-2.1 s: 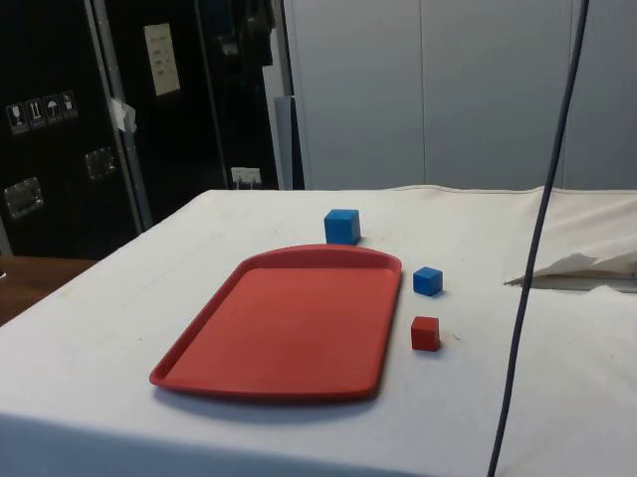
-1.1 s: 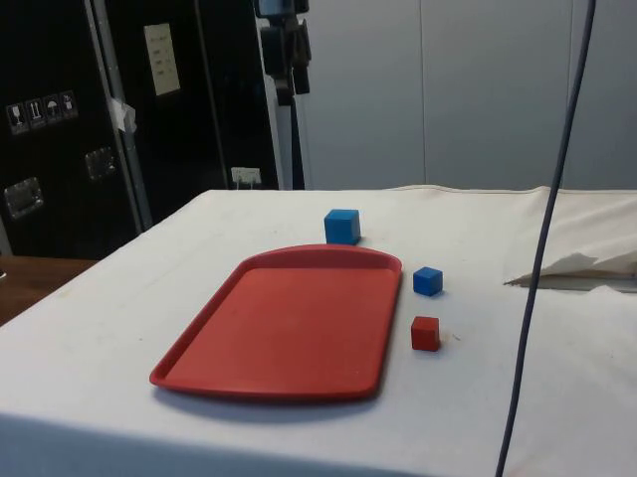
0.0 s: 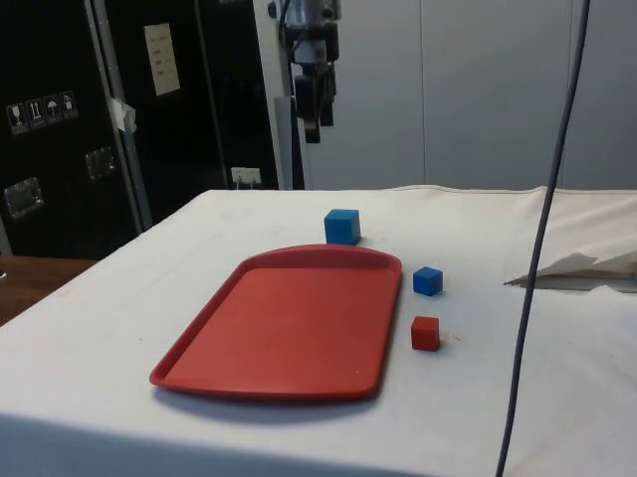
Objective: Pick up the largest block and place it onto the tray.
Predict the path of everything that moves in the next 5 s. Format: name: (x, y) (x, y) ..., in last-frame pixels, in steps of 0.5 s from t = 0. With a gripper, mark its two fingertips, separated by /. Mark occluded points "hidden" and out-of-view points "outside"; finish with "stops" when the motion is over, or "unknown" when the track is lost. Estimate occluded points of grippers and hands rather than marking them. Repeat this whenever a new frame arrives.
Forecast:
large blue block: (342, 228) (342, 228) (342, 228) (342, 228) (342, 228) (342, 228) (342, 228) (343, 227) (343, 226) (341, 224) (331, 212)
black two-finger gripper: (313, 141)/(326, 124) (321, 161)/(335, 142) (325, 179)/(340, 159) (328, 192)/(343, 171) (330, 206)/(345, 185) (329, 220)/(345, 200) (332, 225)/(348, 204) (334, 229)/(349, 209) (336, 232)/(346, 215) (334, 230)/(344, 213) (324, 218)/(335, 202)

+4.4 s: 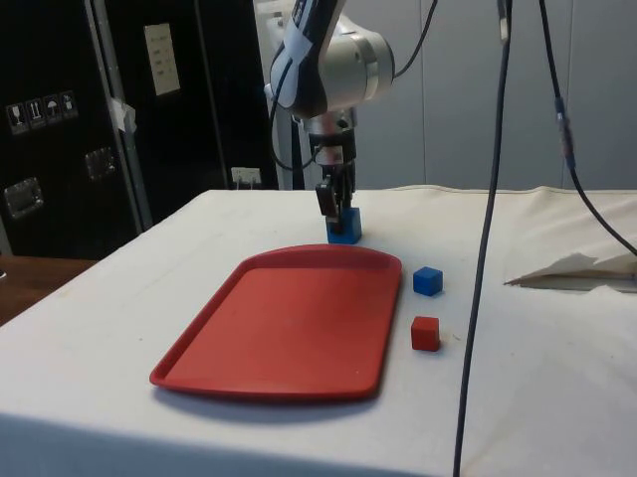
large blue block: (343, 226) (333, 216) (323, 199) (313, 193) (304, 199) (297, 214) (295, 236) (292, 265) (290, 286) (290, 292) (291, 294)
black two-finger gripper: (336, 232)/(346, 215) (326, 222)/(337, 206) (315, 205)/(327, 189) (305, 199)/(317, 183) (295, 205)/(309, 189) (288, 221)/(302, 204) (285, 243)/(300, 225) (283, 274)/(297, 252) (281, 295)/(295, 272) (277, 297)/(296, 272) (269, 290)/(292, 265)

